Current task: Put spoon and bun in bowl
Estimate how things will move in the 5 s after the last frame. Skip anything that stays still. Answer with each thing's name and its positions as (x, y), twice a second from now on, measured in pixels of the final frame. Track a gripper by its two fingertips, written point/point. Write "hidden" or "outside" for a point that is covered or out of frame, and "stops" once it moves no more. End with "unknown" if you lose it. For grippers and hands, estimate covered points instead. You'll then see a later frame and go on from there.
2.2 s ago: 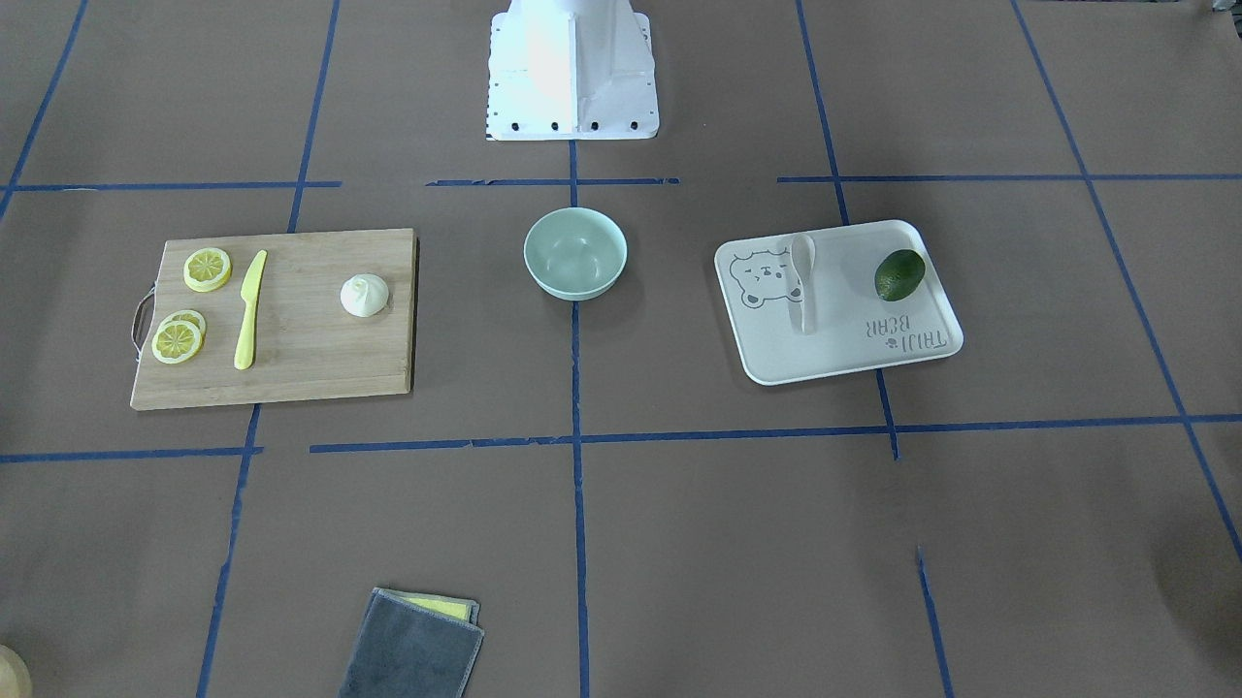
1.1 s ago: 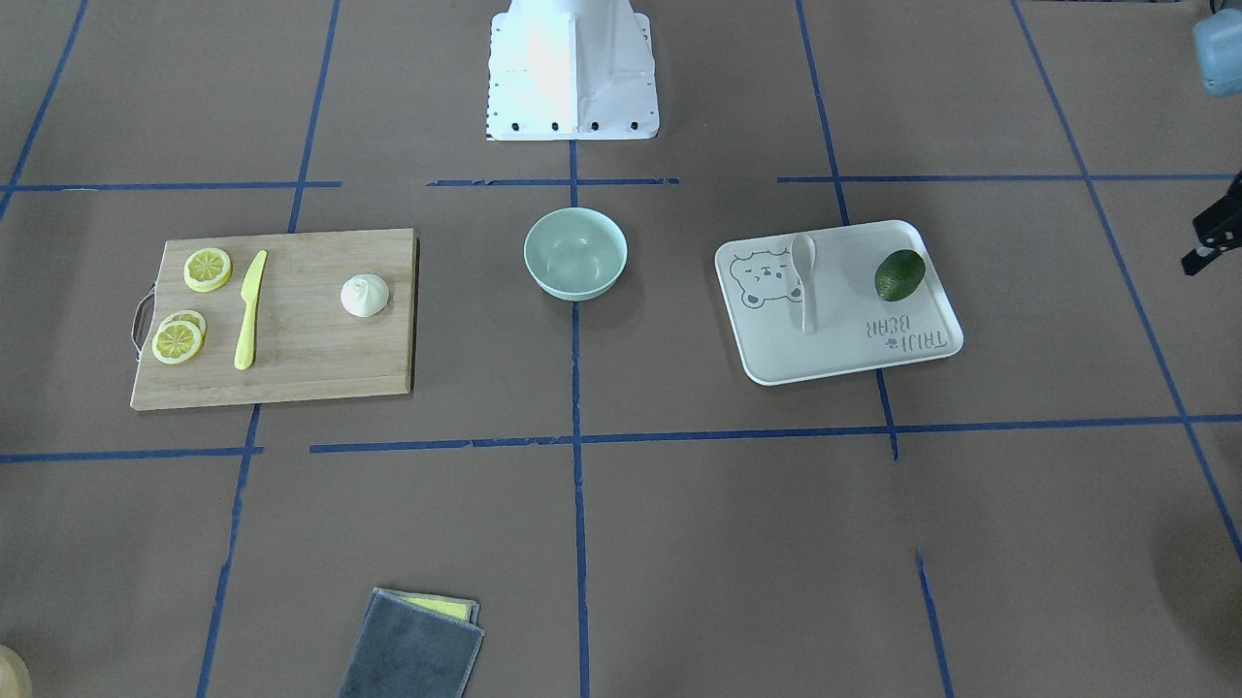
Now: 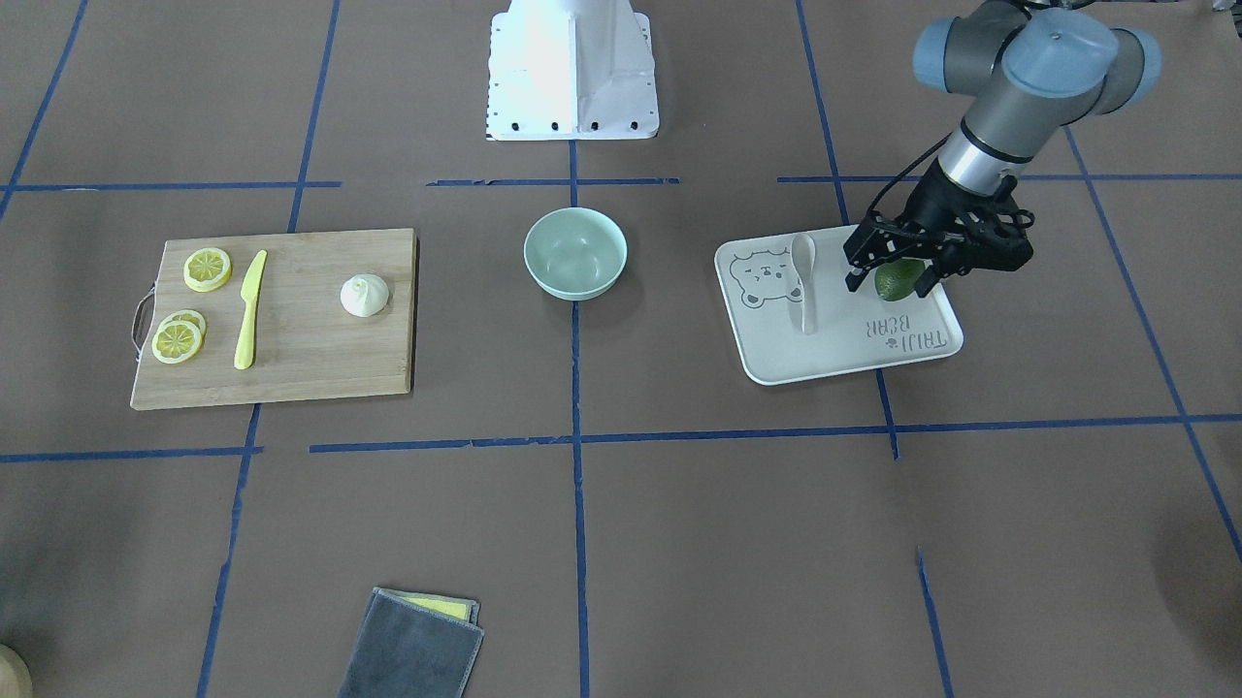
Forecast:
white spoon: (805, 279) (805, 279) (805, 279) (805, 279) (805, 279) (805, 279) (769, 273) (722, 265) (681, 263) (648, 262) (642, 264)
robot's left gripper: (918, 294)/(855, 287) (854, 296)/(793, 294) (837, 302)/(782, 301) (828, 303)/(786, 302) (814, 301)/(794, 301) (811, 299)/(800, 299) (810, 304)/(798, 305) (725, 295)/(714, 297) (675, 288)/(664, 291) (660, 286)/(649, 289) (651, 287)/(641, 290)
robot's right gripper: outside (10, 276)/outside (62, 280)/outside (115, 284)/(37, 288) (142, 288)/(63, 291) (159, 288)/(81, 291) (222, 297)/(145, 299) (316, 298)/(245, 299) (375, 289)/(306, 290) (400, 298)/(333, 299) (389, 308)/(346, 308)

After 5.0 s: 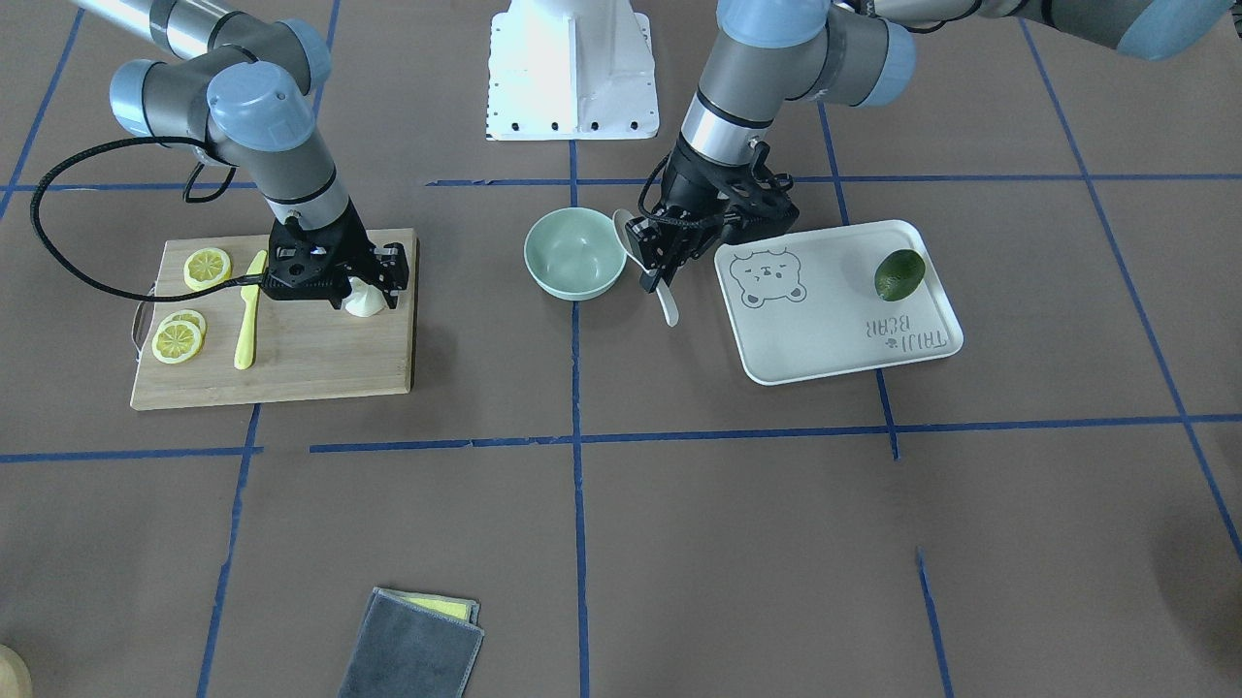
white spoon: (644, 264) (618, 265) (592, 267) (583, 273) stops
white bun: (365, 295) (363, 296) (361, 298) (373, 303) (432, 288) (510, 265) (571, 246) (563, 245) stops
robot's left gripper: (653, 287)/(643, 290) (610, 281)/(600, 283) (601, 276)/(590, 279) (623, 246)/(571, 254) (724, 262)/(655, 267) (870, 301)/(792, 303) (973, 320)/(887, 318) (1112, 329)/(1017, 320) outside/(1226, 321) outside outside
robot's right gripper: (390, 308)/(345, 308) (375, 309)/(364, 309) (366, 313)/(359, 313) (379, 317)/(372, 317) (453, 299)/(447, 300) (563, 265)/(557, 265) (594, 257)/(570, 258) (606, 249)/(544, 251) (539, 250)/(467, 250) (329, 289)/(245, 294) (72, 307)/outside

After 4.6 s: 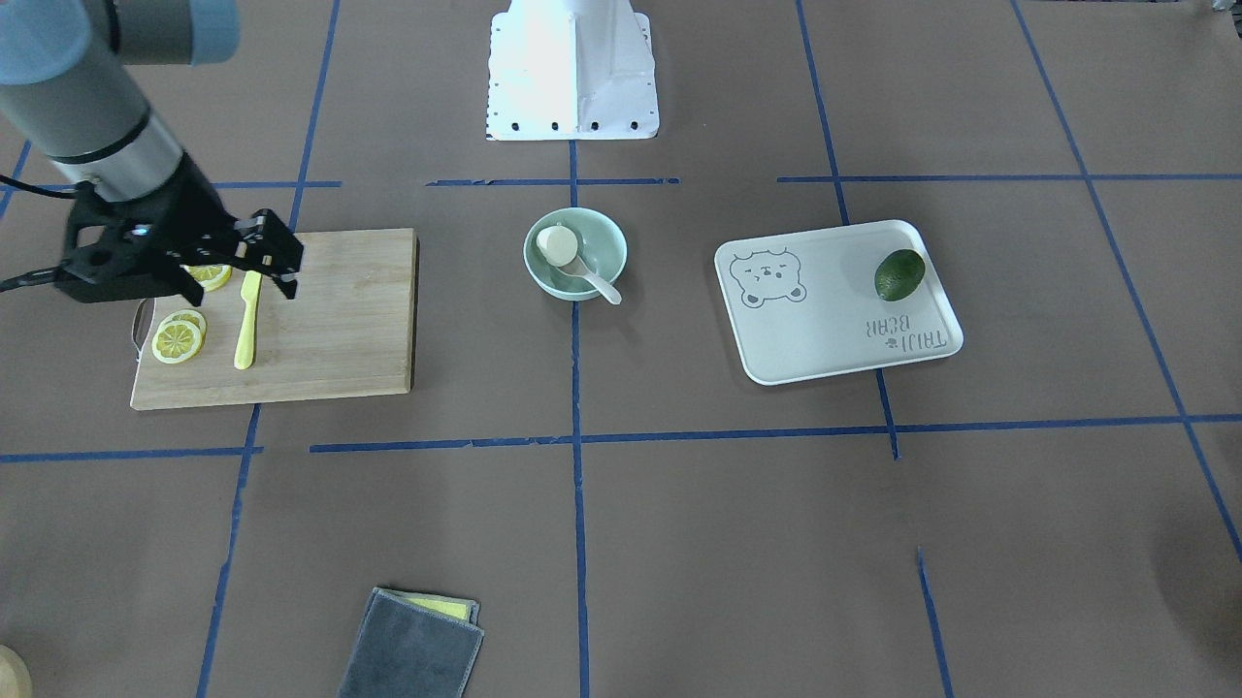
robot's right gripper: (302, 293)/(217, 299) (51, 307)/outside outside outside outside outside outside outside outside stops

